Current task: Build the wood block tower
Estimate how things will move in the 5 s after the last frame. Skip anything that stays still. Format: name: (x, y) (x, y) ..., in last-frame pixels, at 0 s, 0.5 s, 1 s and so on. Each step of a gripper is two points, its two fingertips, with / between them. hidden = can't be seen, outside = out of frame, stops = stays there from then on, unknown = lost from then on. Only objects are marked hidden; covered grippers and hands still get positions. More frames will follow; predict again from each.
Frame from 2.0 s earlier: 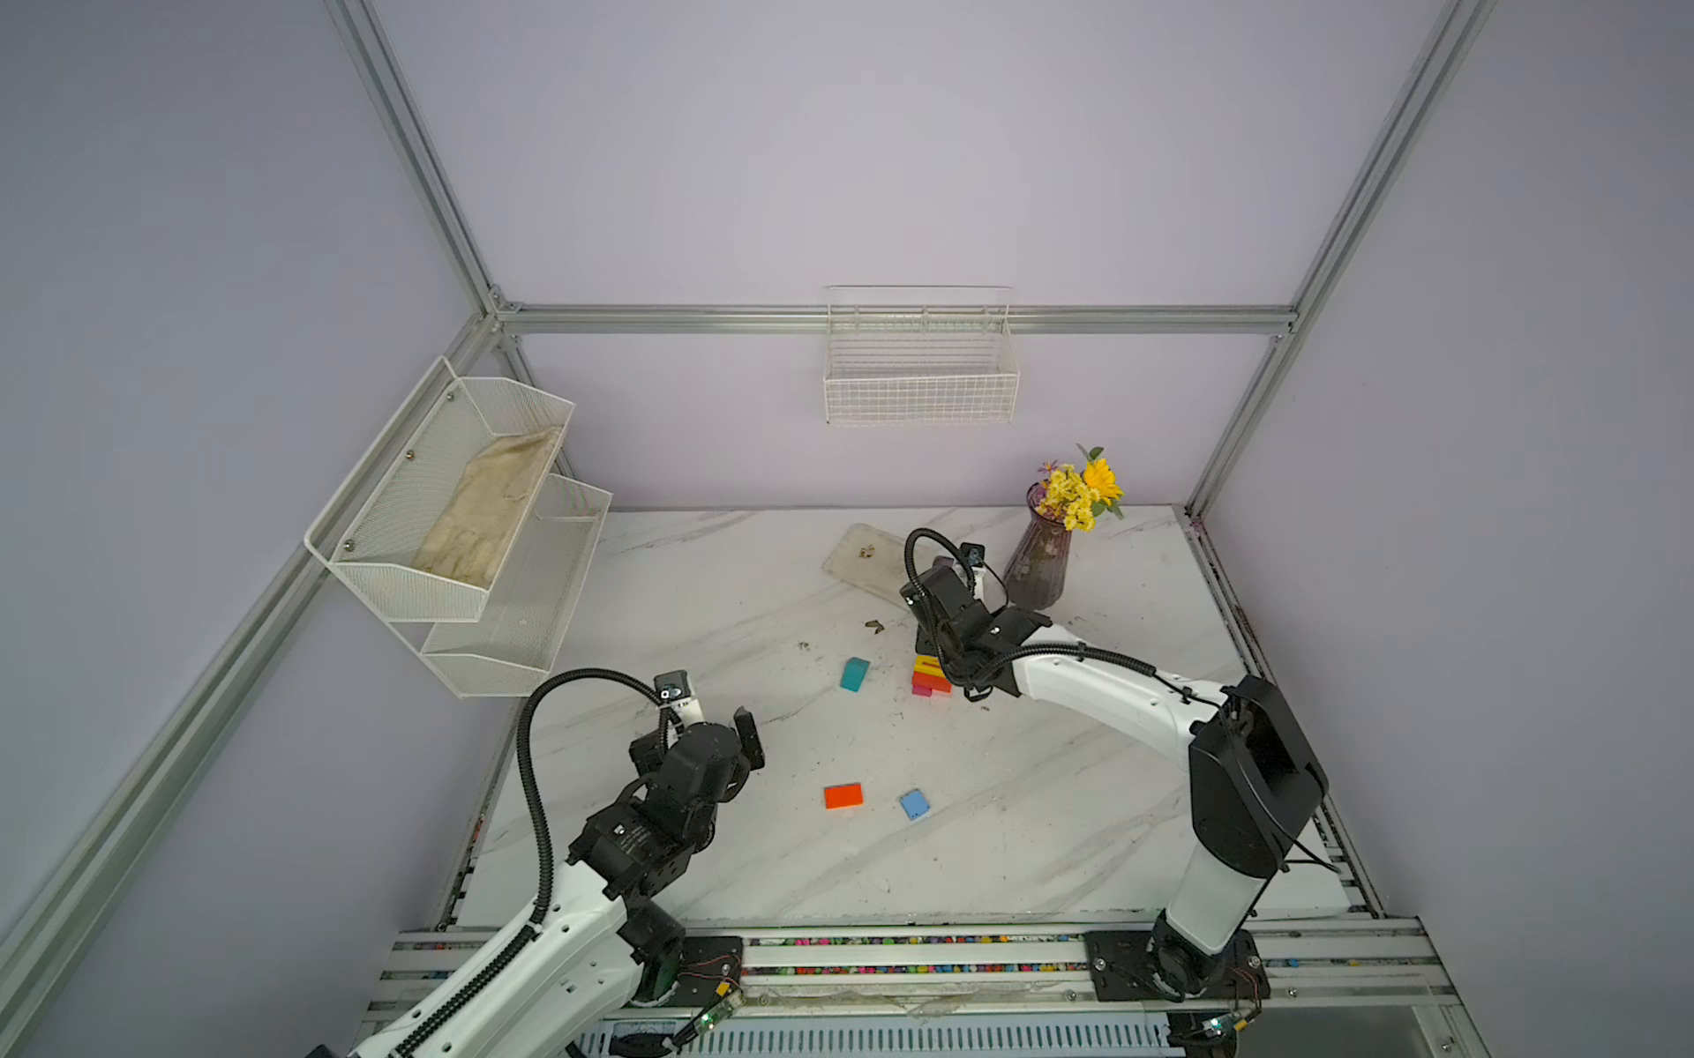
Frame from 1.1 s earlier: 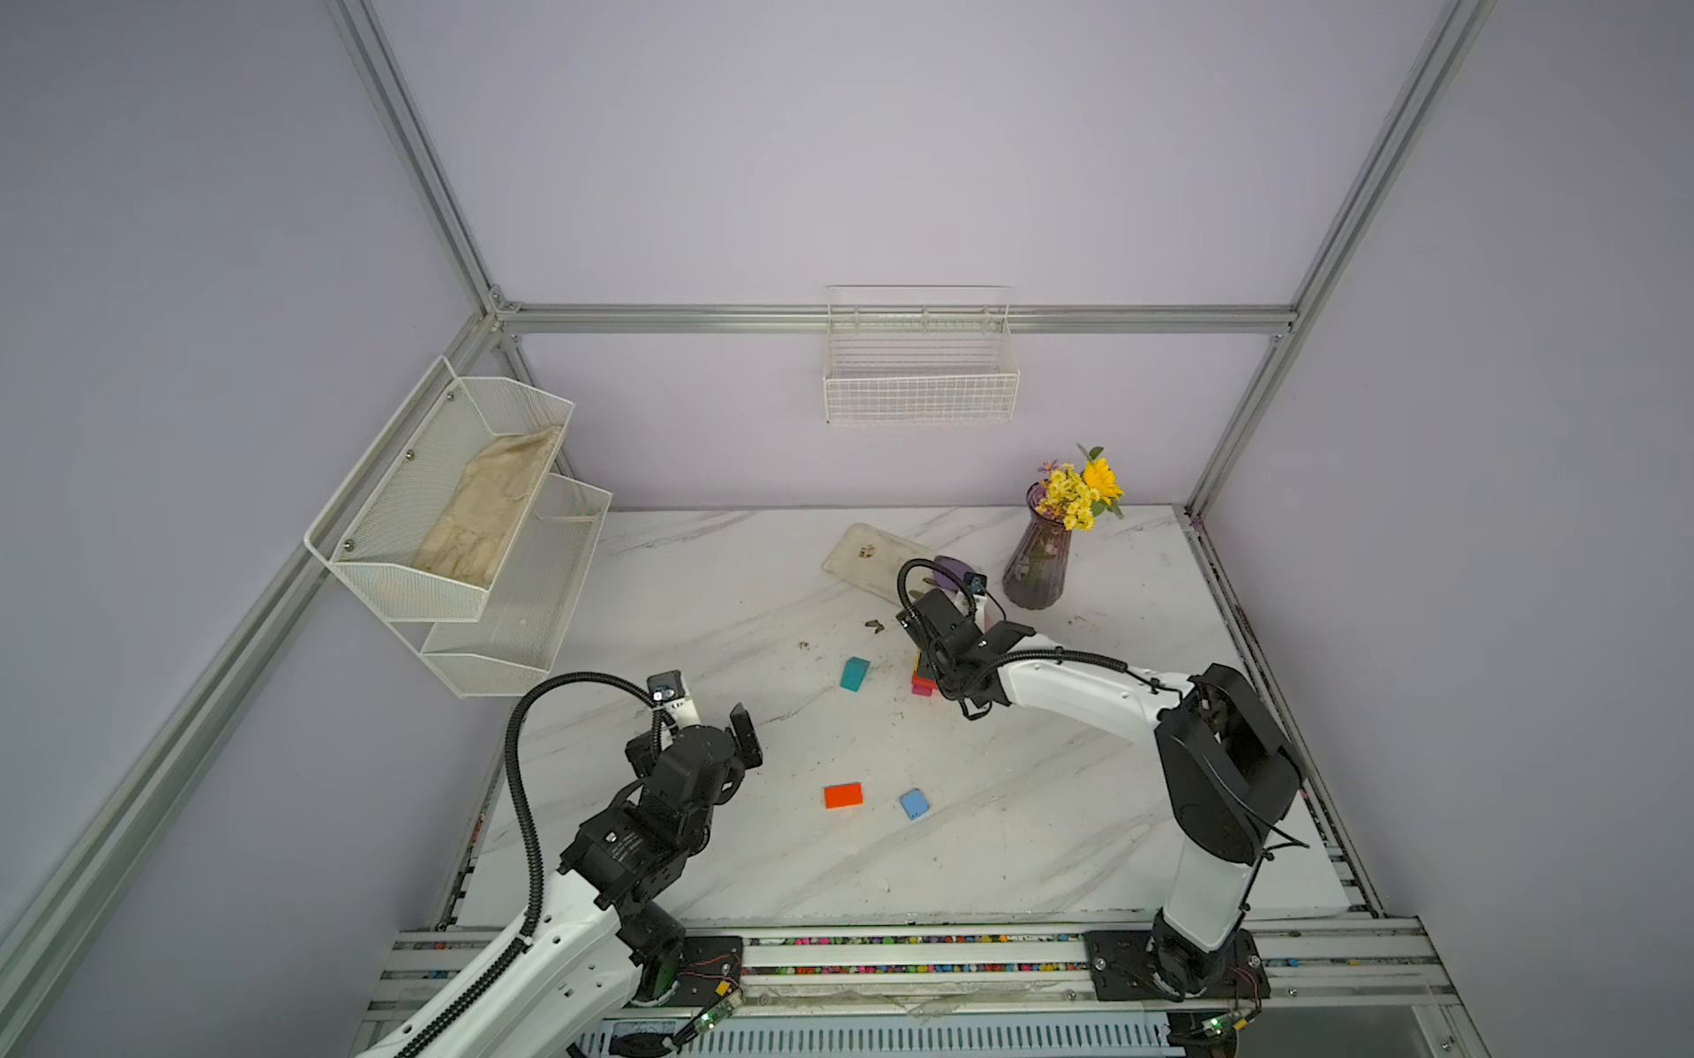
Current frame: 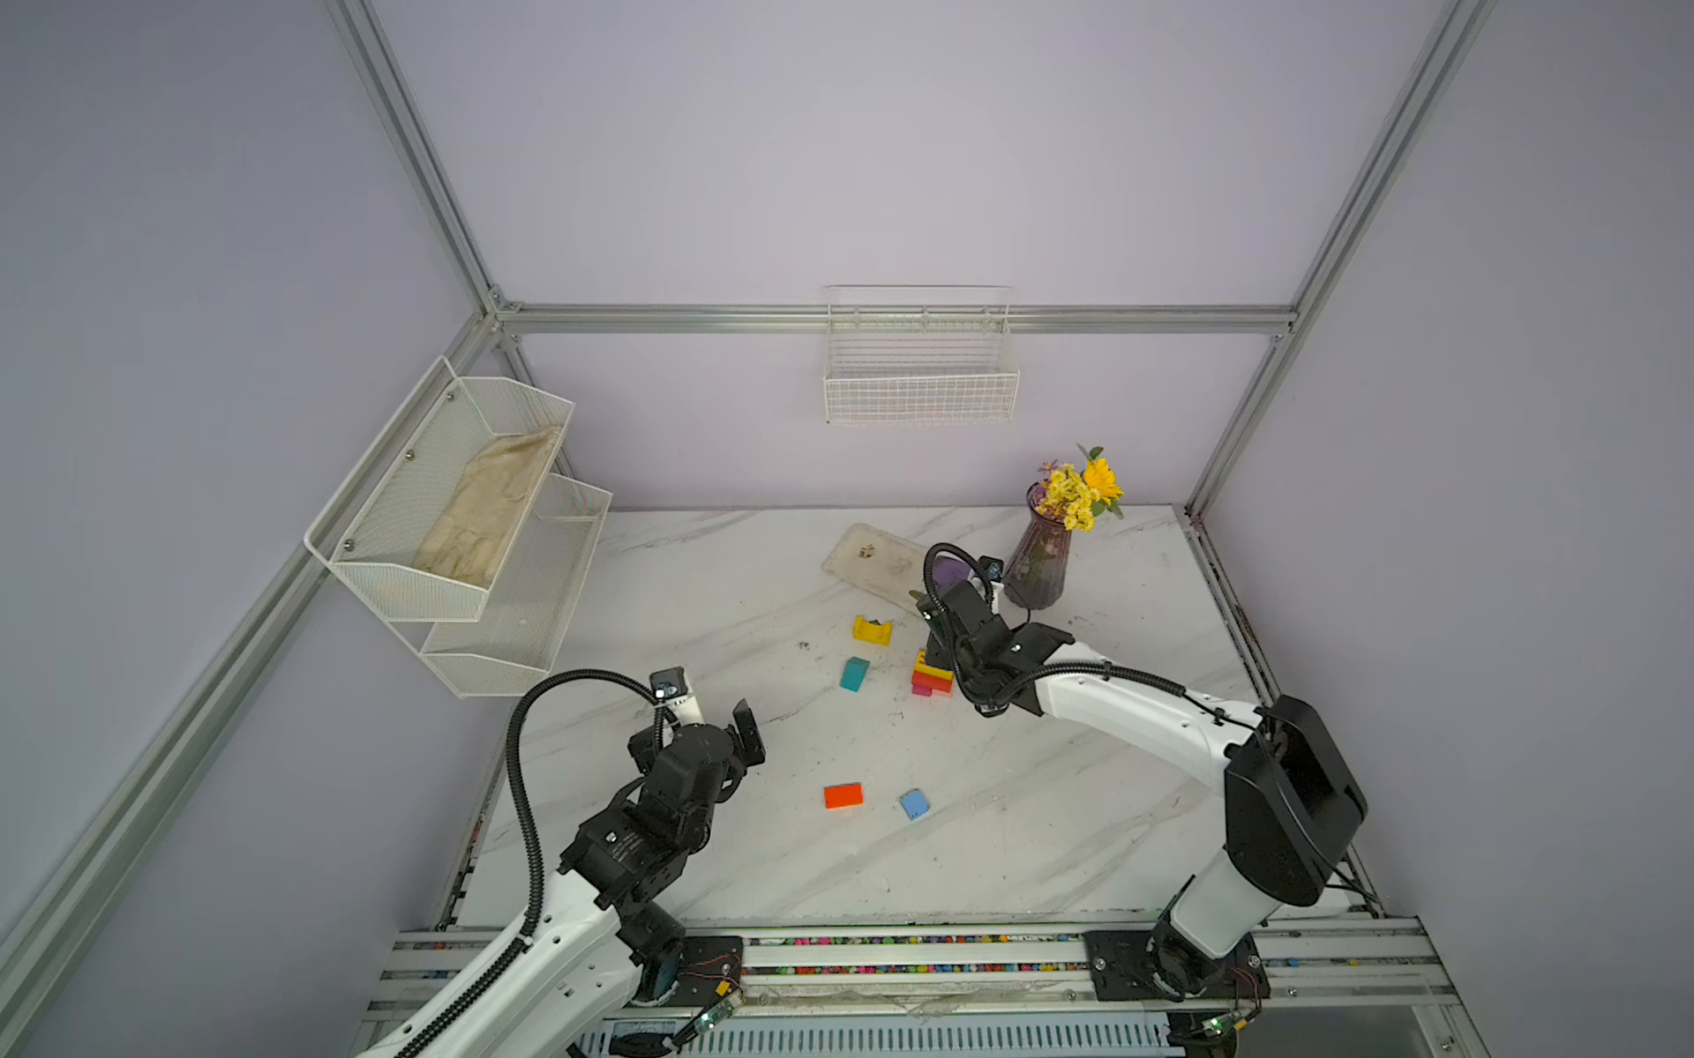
robot's left gripper: (671, 720)/(744, 704) (671, 719)/(745, 703) (729, 712)/(797, 707) (808, 638)/(872, 643) (824, 627)/(886, 637) (827, 634)/(888, 645) (833, 627)/(893, 638) (836, 628)/(895, 639) (851, 621)/(906, 632) stops
robot's right gripper: (941, 629)/(963, 633) (916, 722)/(940, 719) (945, 693)/(982, 695) (985, 663)/(1008, 668) (968, 657)/(990, 661) (962, 662)/(981, 665) (958, 661)/(976, 664) (955, 658)/(976, 662) (977, 647)/(1003, 653) stops

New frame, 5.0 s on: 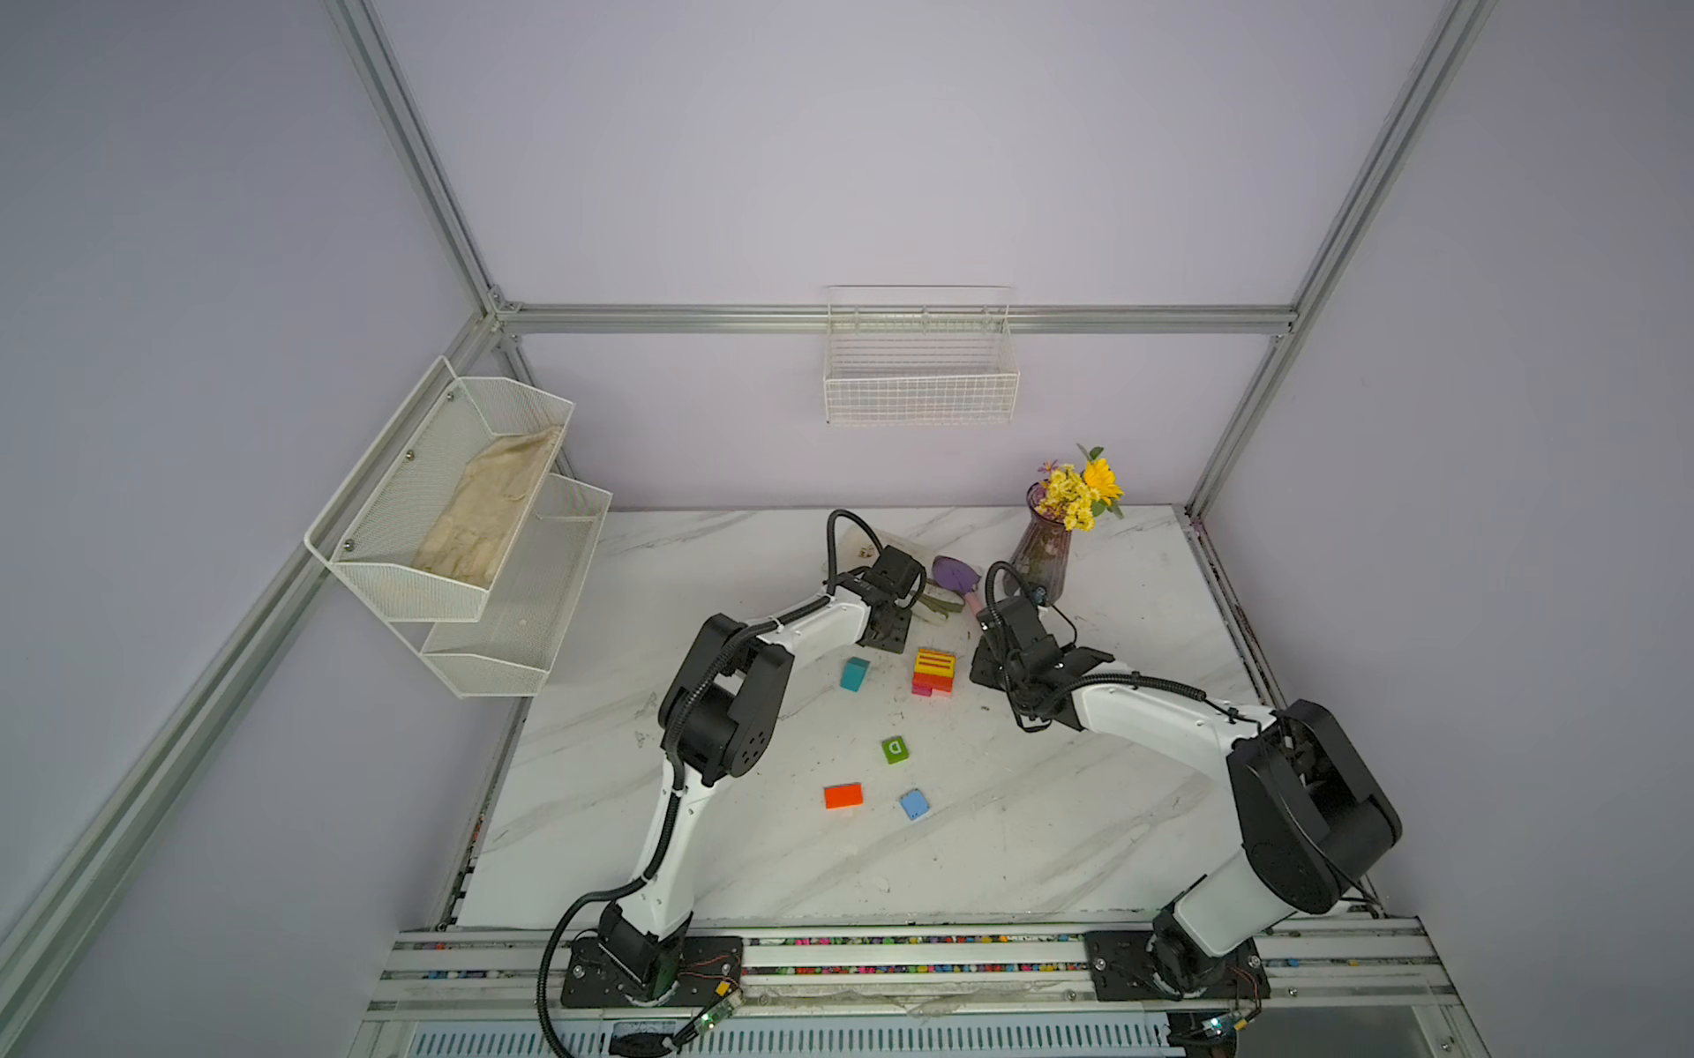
robot's left gripper: (863, 625)/(895, 632) (875, 585)/(913, 592) (917, 623)/(956, 630) (917, 660)/(953, 669) (925, 655)/(960, 663) (919, 648)/(955, 655) (919, 646)/(954, 653) (914, 648)/(959, 657) (904, 648)/(965, 660) (791, 652)/(866, 636) (751, 760)/(822, 742)
robot's right gripper: (980, 651)/(1006, 657) (1034, 649)/(1060, 657) (1098, 659)/(1126, 672) (1097, 658)/(1124, 671) (1093, 661)/(1120, 674) (1092, 661)/(1120, 673) (1092, 661)/(1120, 673) (1092, 662)/(1119, 674) (1091, 661)/(1120, 674) (1085, 653)/(1127, 671) (1079, 653)/(1123, 672)

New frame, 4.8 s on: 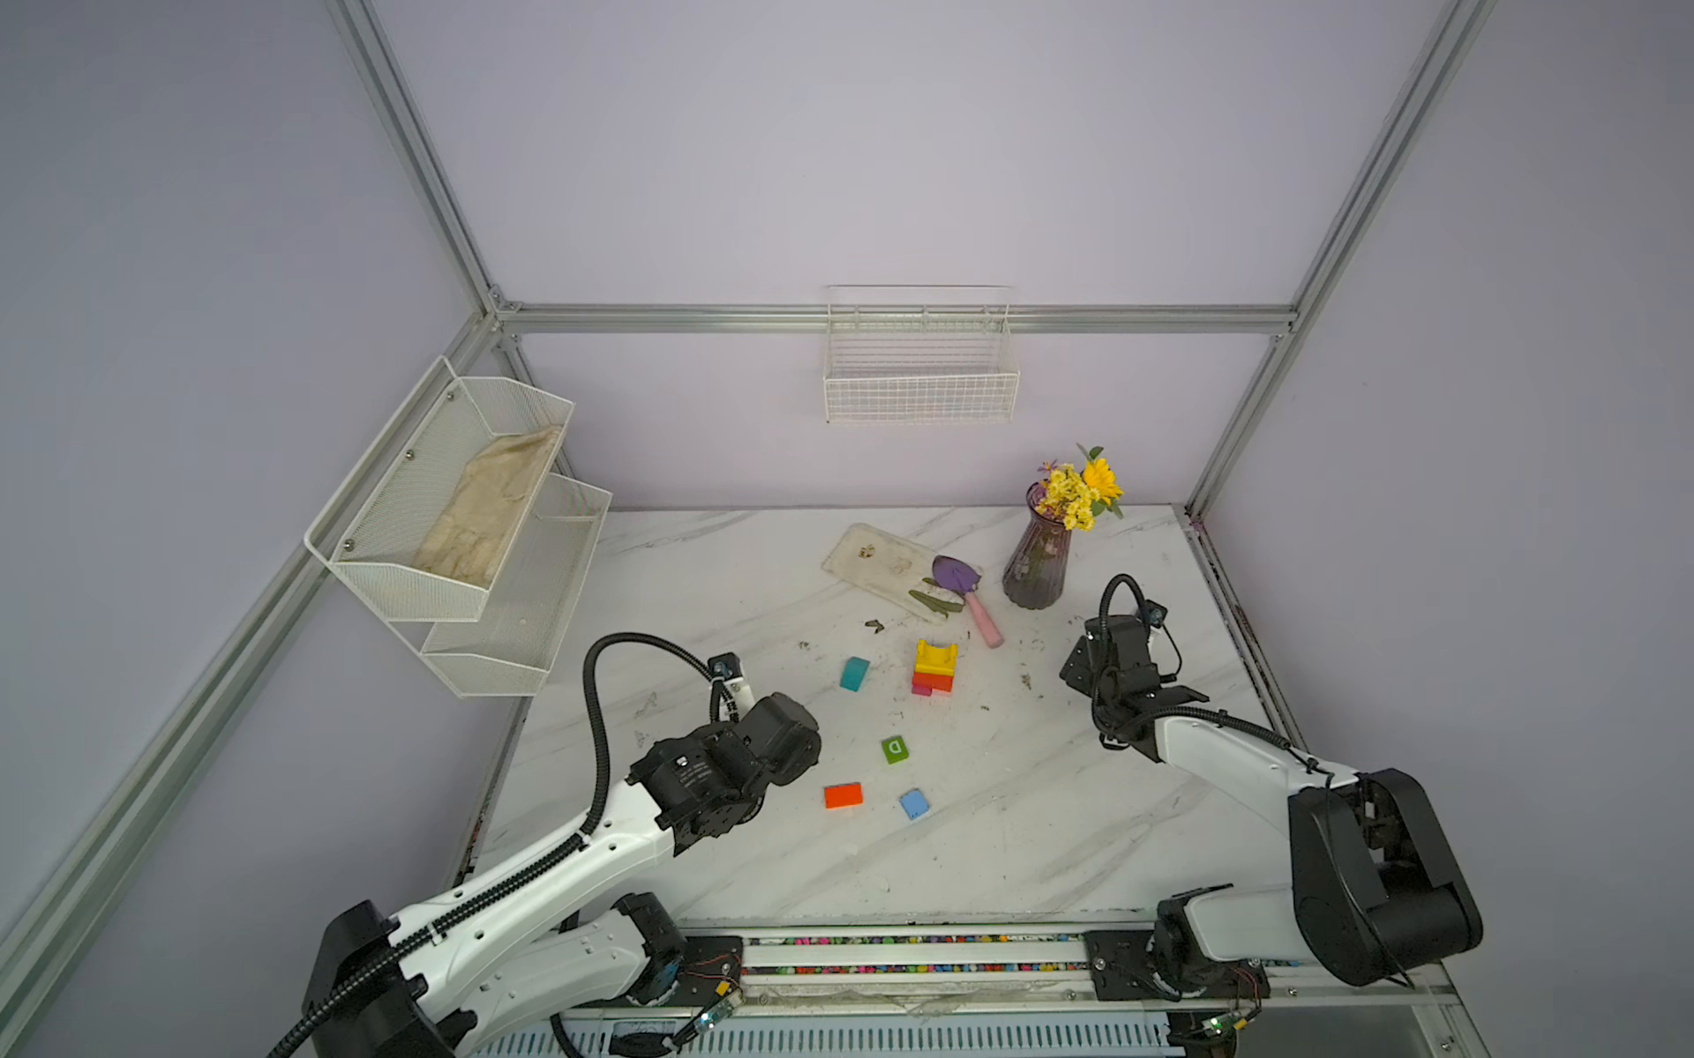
orange rectangular block: (842, 793) hidden hidden hidden hidden hidden (945, 674) hidden hidden hidden hidden
robot's left gripper: (725, 742)/(797, 722) (785, 803)/(851, 796) (819, 802)/(879, 795) (824, 803)/(871, 791) (823, 793)/(856, 784) (819, 778)/(852, 774) (882, 654)/(916, 656) (922, 604)/(955, 611) (927, 640)/(958, 648) stops

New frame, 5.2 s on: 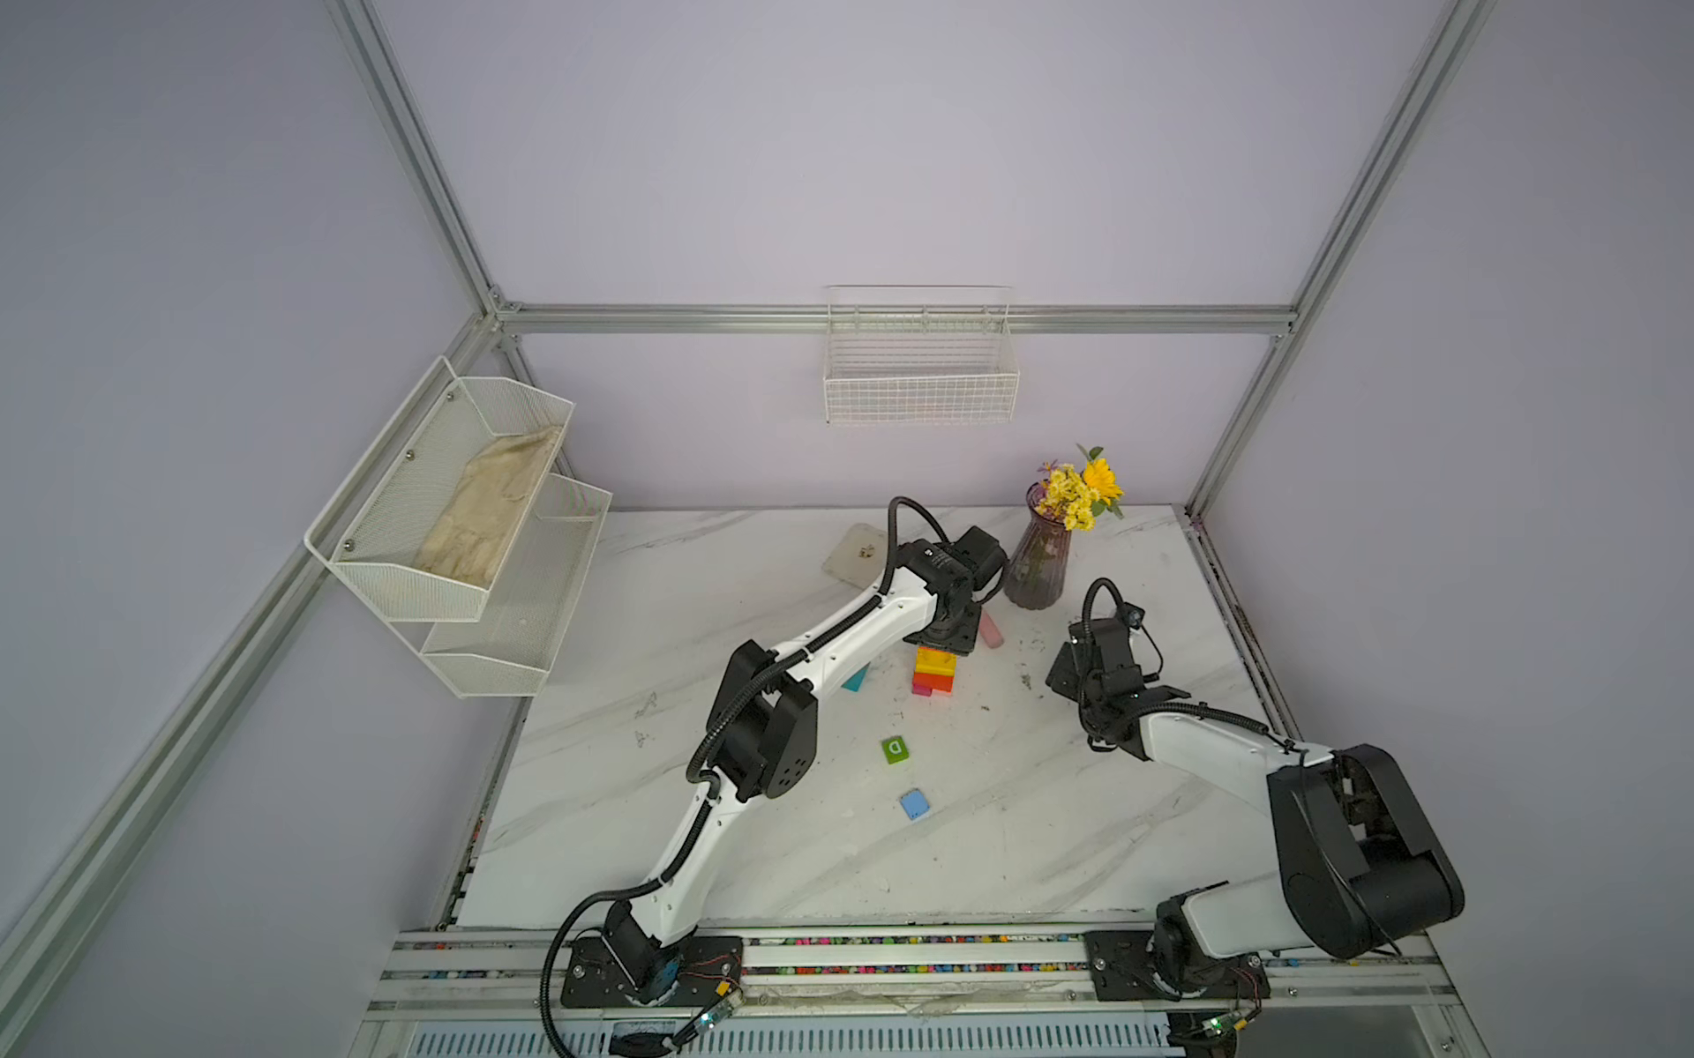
robot's left gripper: (927, 633)/(958, 640) (928, 632)/(958, 639) (929, 632)/(960, 638) (930, 632)/(960, 638) (927, 632)/(963, 638) (923, 633)/(962, 640) (822, 612)/(877, 613) (701, 637)/(759, 618) (690, 646)/(747, 624) (692, 649)/(748, 626) (723, 658)/(774, 636)
robot's right gripper: (1063, 657)/(1105, 672) (1063, 657)/(1104, 672) (1062, 658)/(1104, 672) (1060, 658)/(1102, 672) (1059, 655)/(1101, 670) (1057, 655)/(1100, 669) (964, 618)/(1003, 625) (943, 614)/(979, 620) (955, 624)/(990, 629) (986, 643)/(1019, 648) (1002, 658)/(1036, 664)

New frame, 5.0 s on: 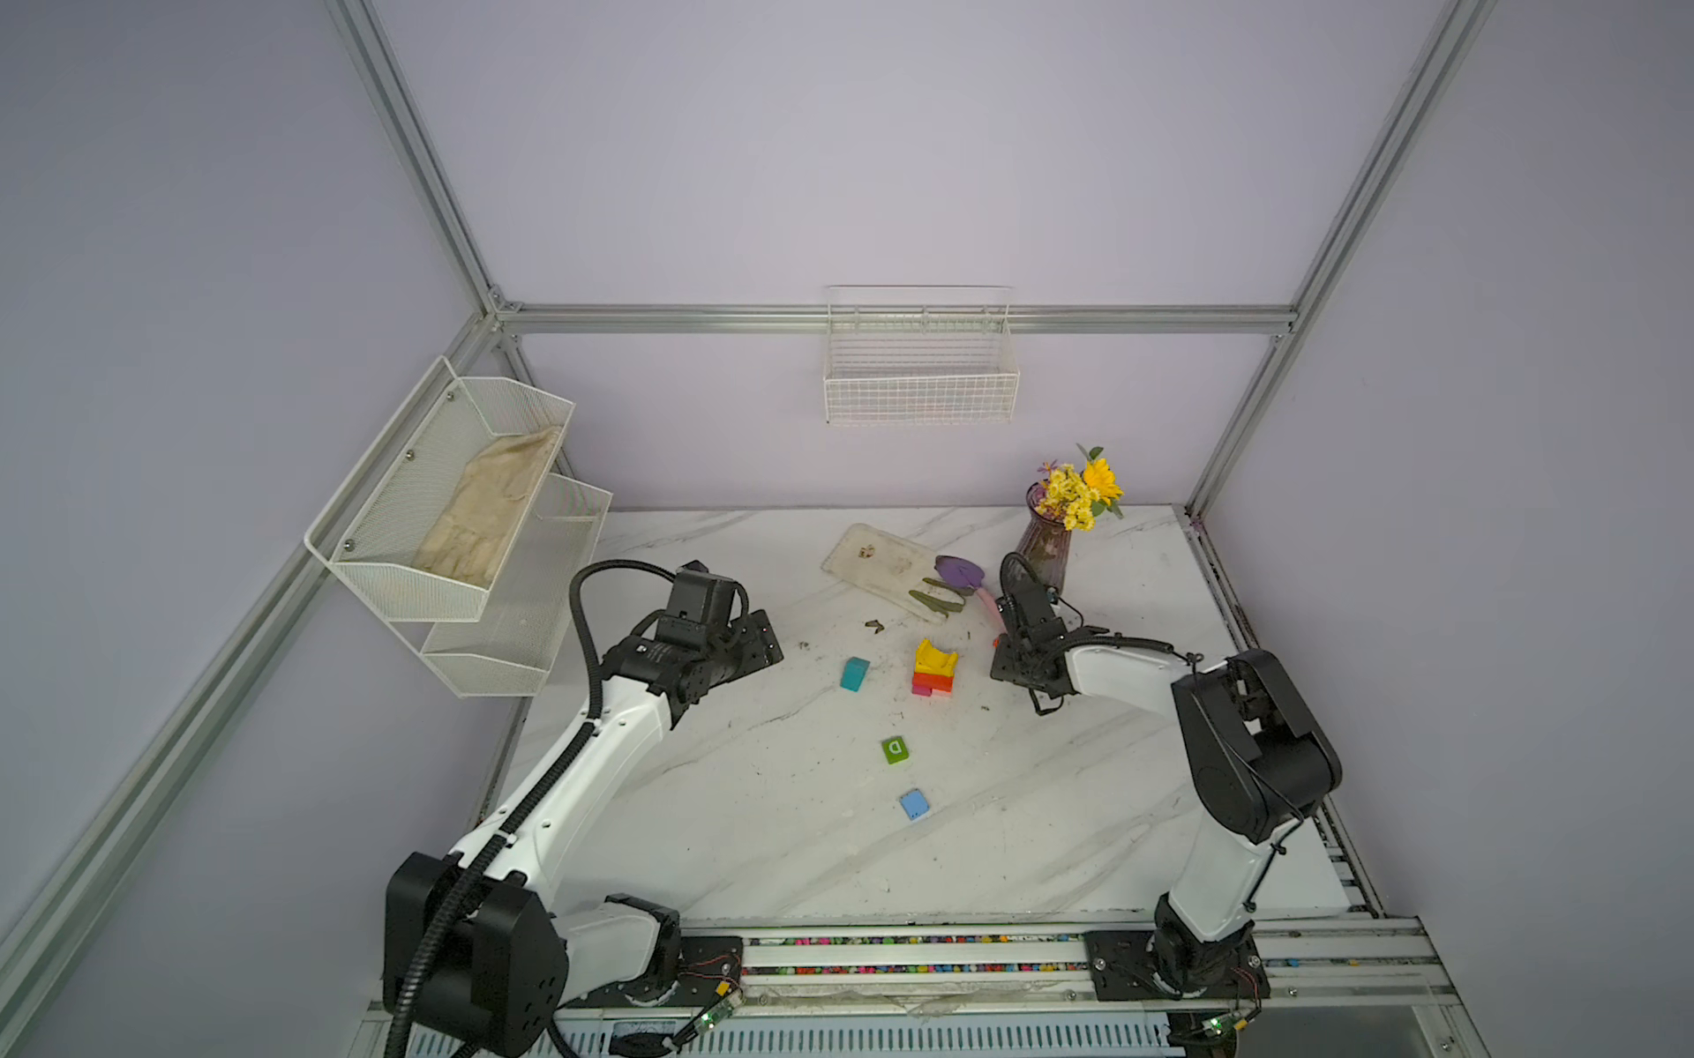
robot's left gripper: (723, 658)/(774, 636) (823, 678)/(867, 668) (863, 647)/(906, 639) (874, 632)/(917, 624) (876, 636)/(920, 629) (882, 640)/(923, 634) (881, 642)/(922, 636) (852, 619)/(906, 610) (877, 659)/(931, 658) (872, 686)/(919, 687) (879, 674)/(926, 675)
robot's right gripper: (1002, 658)/(1036, 664) (963, 676)/(997, 679) (939, 681)/(967, 683) (943, 671)/(969, 673) (948, 671)/(974, 673) (947, 669)/(975, 672) (967, 655)/(997, 660) (969, 615)/(997, 622) (950, 618)/(975, 624) stops

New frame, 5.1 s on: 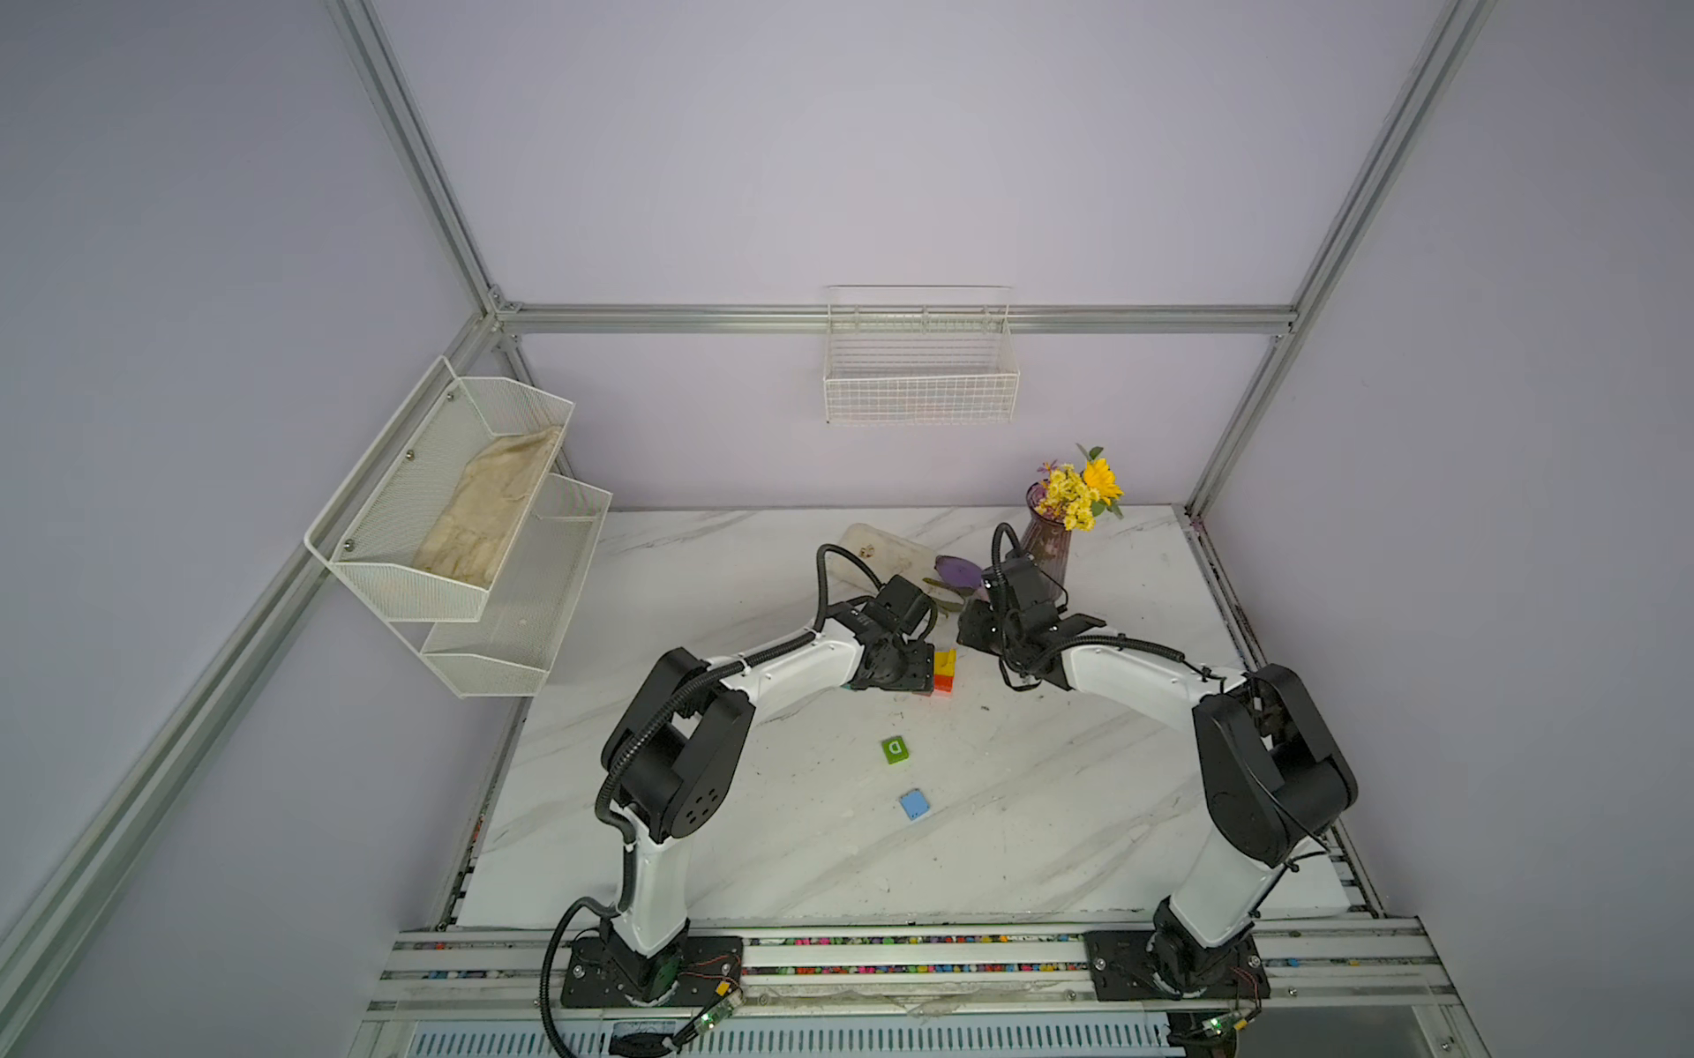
robot's left gripper: (882, 674)/(928, 675) (892, 675)/(938, 676) (899, 672)/(945, 672) (893, 655)/(943, 655) (766, 643)/(824, 630) (724, 660)/(781, 641) (726, 667)/(781, 648) (618, 720)/(684, 680) stops
robot's right gripper: (959, 617)/(985, 623) (984, 623)/(1013, 631) (986, 622)/(1017, 631) (984, 643)/(1031, 656) (990, 638)/(1035, 650) (999, 645)/(1039, 657) (1002, 645)/(1031, 653) (984, 614)/(1017, 620) (925, 647)/(957, 646) stops

